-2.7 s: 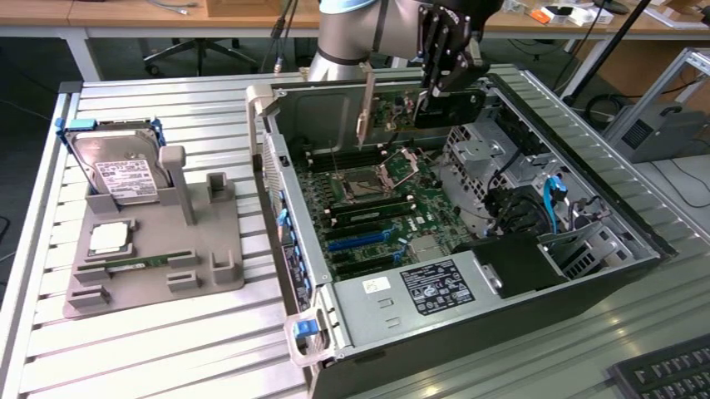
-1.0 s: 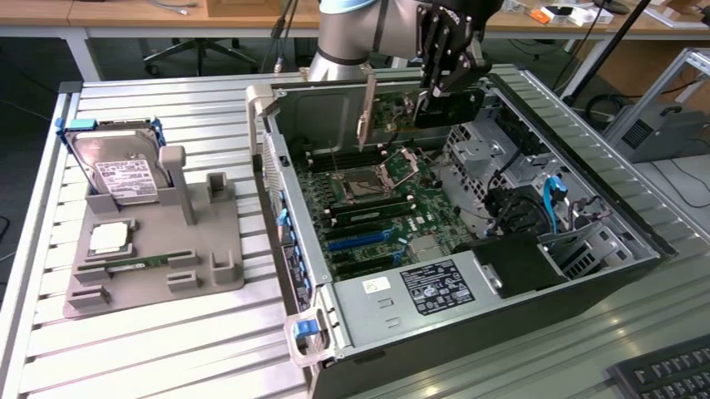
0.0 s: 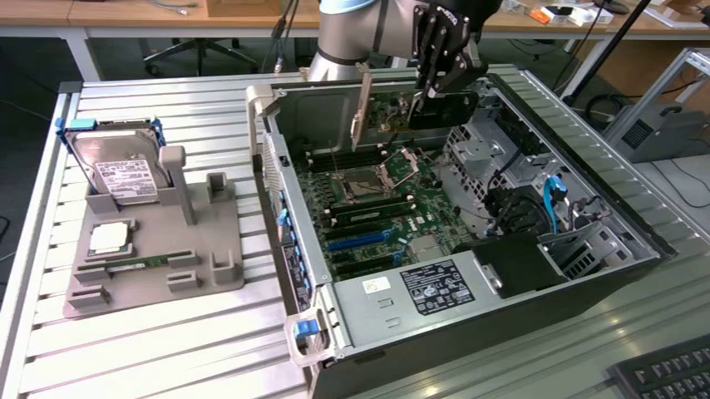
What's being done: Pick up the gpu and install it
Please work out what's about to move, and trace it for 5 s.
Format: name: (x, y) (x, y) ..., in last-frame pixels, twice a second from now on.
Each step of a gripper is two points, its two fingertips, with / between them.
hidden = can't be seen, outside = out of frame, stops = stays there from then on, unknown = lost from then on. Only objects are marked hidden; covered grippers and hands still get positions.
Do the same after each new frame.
graphics card: (415, 112) (416, 113) (416, 115) (417, 118) (417, 118) (418, 120) (418, 122) stops
black robot gripper: (424, 105)/(420, 101) (424, 107)/(421, 102) (425, 109)/(422, 104) (426, 111)/(423, 107) (427, 112)/(424, 107) (428, 114)/(424, 109) (428, 115)/(425, 111) stops

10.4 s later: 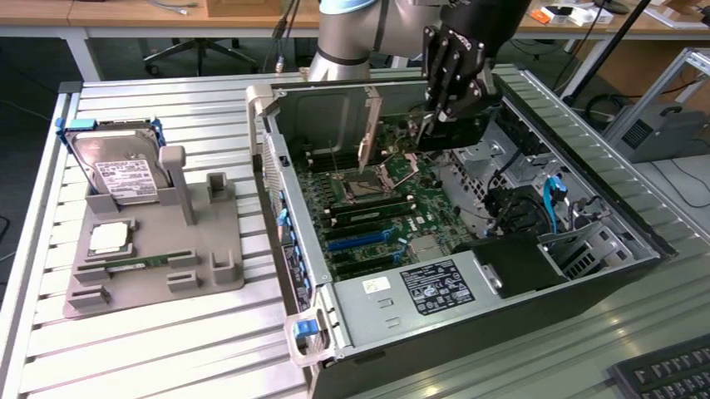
black robot gripper: (434, 129)/(430, 124) (435, 130)/(431, 126) (436, 132)/(433, 128) (437, 134)/(434, 130) (438, 136)/(435, 132) (439, 137)/(435, 132) stops

